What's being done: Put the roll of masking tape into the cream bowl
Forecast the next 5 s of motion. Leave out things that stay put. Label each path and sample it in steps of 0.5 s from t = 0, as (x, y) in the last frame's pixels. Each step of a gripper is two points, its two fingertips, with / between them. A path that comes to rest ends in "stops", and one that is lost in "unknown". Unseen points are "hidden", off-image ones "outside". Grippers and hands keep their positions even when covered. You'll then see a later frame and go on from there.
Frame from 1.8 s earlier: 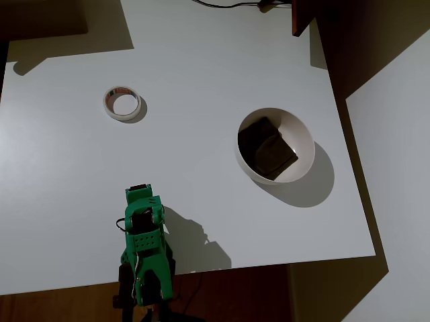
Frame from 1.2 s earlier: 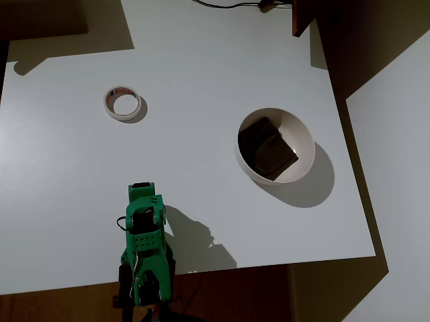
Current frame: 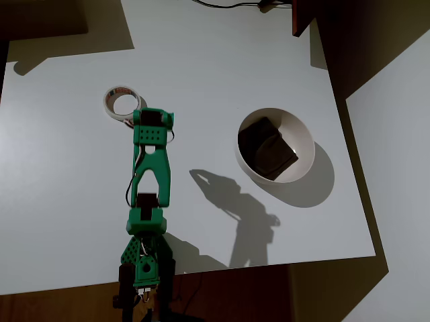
roll of masking tape: (122, 103) (122, 103) (122, 103) (122, 103) (122, 103) (122, 103) (122, 103) (122, 103) (122, 103) (122, 103) (138, 103)
gripper: (153, 134)/(153, 134) (143, 119)/(143, 119) (129, 112)/(128, 104) (136, 120)/(135, 109) (135, 117)/(134, 105) (135, 110)/(134, 96) (126, 112)/(125, 98) (127, 119)/(126, 105) (124, 122)/(124, 119) (122, 122)/(122, 120) (125, 114)/(125, 111)

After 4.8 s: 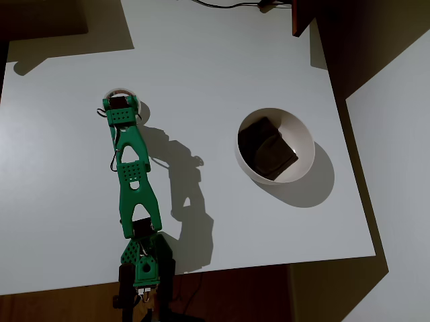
roll of masking tape: (122, 105) (162, 98) (203, 91) (246, 94) (296, 131) (297, 148) (288, 150) (279, 151) (273, 152) stops
gripper: (123, 121)/(123, 119) (127, 101)/(127, 98) (151, 83)/(152, 80) (239, 114)/(241, 112) (282, 144)/(284, 142) (282, 159)/(285, 157) (269, 157)/(271, 155) (268, 155)/(284, 145) (264, 139)/(264, 139) (208, 107)/(208, 107) (137, 126)/(137, 126)

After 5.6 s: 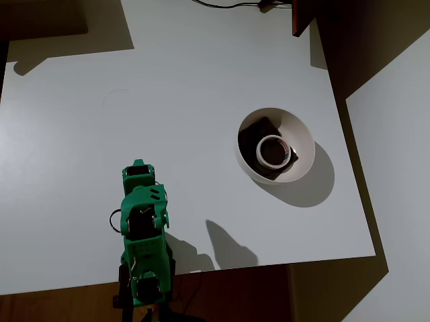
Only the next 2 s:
gripper: (140, 161)/(140, 161) (143, 176)/(143, 176) (144, 186)/(144, 186) (145, 191)/(145, 191) (145, 191)/(145, 191)

